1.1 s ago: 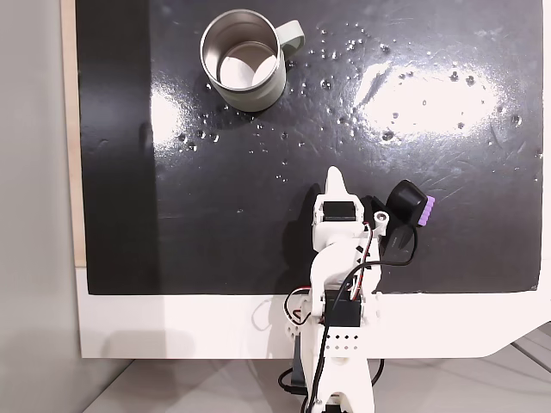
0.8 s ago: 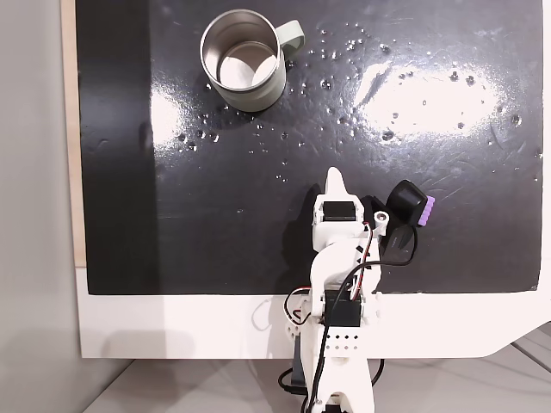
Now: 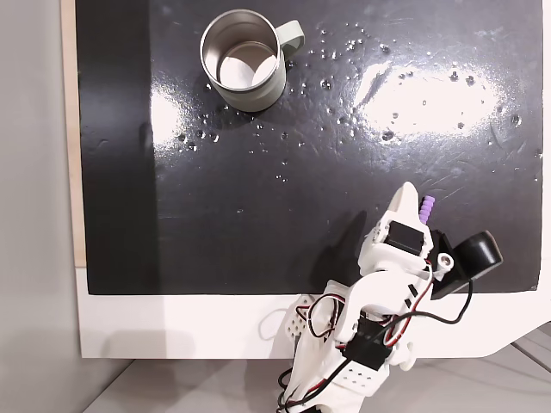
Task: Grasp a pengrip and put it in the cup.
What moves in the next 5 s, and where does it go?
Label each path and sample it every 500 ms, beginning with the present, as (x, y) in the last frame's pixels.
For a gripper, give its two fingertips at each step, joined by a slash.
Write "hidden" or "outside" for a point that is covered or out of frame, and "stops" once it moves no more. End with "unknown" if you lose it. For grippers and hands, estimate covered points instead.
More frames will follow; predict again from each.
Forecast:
gripper: (409, 191)/(409, 191) (468, 225)/(469, 225) (465, 217)/(479, 206) (429, 211)/(460, 191) (407, 217)/(439, 201) (407, 223)/(434, 210) (412, 225)/(428, 218) (414, 223)/(414, 223) (411, 207)/(412, 207) (315, 182)/(316, 182) (245, 179)/(245, 178)

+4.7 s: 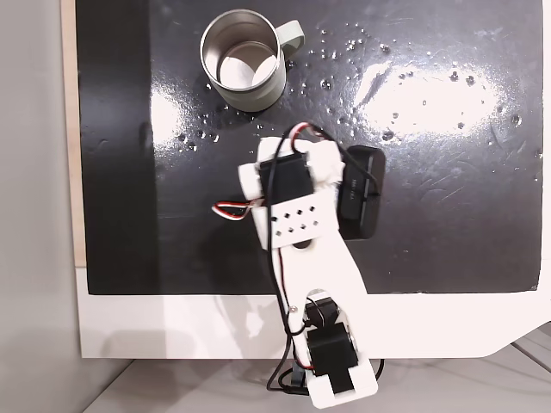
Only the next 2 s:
gripper: (283, 187)/(283, 186) (232, 160)/(232, 159) (194, 102)/(194, 101) (223, 49)/(223, 48) (239, 50)/(238, 19)

